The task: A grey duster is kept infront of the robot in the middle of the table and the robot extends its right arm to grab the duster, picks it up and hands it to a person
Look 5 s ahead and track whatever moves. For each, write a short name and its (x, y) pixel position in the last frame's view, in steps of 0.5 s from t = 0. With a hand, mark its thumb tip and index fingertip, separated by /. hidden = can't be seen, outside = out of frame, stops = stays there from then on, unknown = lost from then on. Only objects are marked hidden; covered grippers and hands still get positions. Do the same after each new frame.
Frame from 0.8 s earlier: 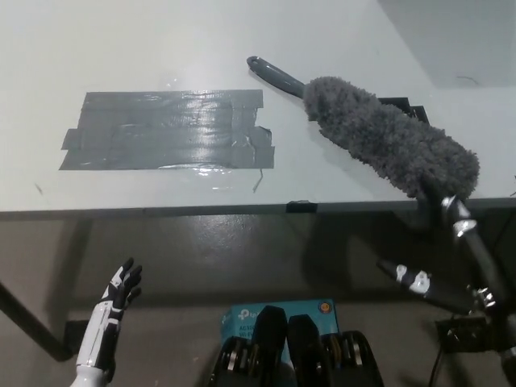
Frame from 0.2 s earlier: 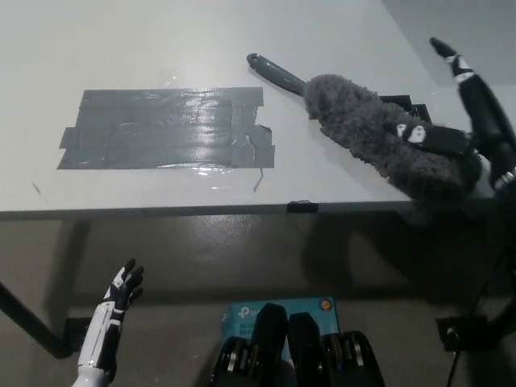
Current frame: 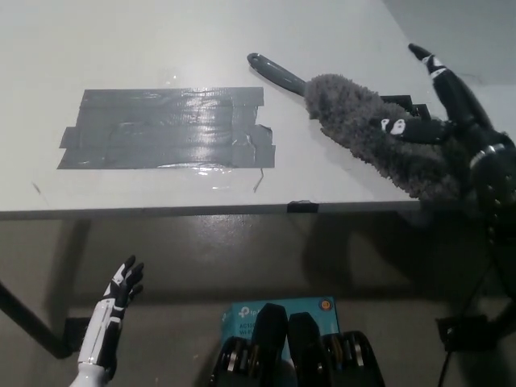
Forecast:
grey fluffy duster: (373, 128) (373, 128) (373, 129) (384, 121) (391, 116) (387, 123) (382, 135) (368, 147) (346, 161) (330, 170) (333, 164)
left robot hand: (141, 265)/(134, 256) (143, 263)/(135, 254) (143, 259)/(136, 250) (144, 252)/(136, 243) (144, 247)/(136, 238) stops
right robot hand: (371, 123)/(410, 46) (345, 151)/(378, 91) (355, 156)/(383, 108) (379, 147)/(397, 106) (397, 141)/(406, 108) (391, 146)/(400, 121) (376, 152)/(386, 138) (360, 163)/(369, 152) (338, 173)/(343, 164) (321, 174)/(324, 166) (325, 155)/(325, 151)

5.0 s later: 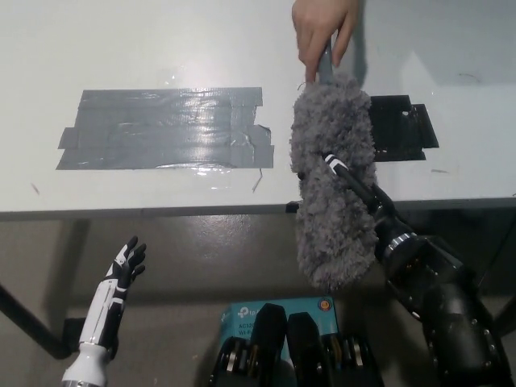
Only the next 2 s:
grey fluffy duster: (333, 164) (323, 143) hidden hidden hidden
left robot hand: (144, 246)/(136, 237) (144, 236)/(137, 227) stops
right robot hand: (325, 155)/(325, 151) (316, 127)/(308, 118) (339, 146)/(298, 109) (371, 190)/(332, 154) (393, 232)/(376, 202)

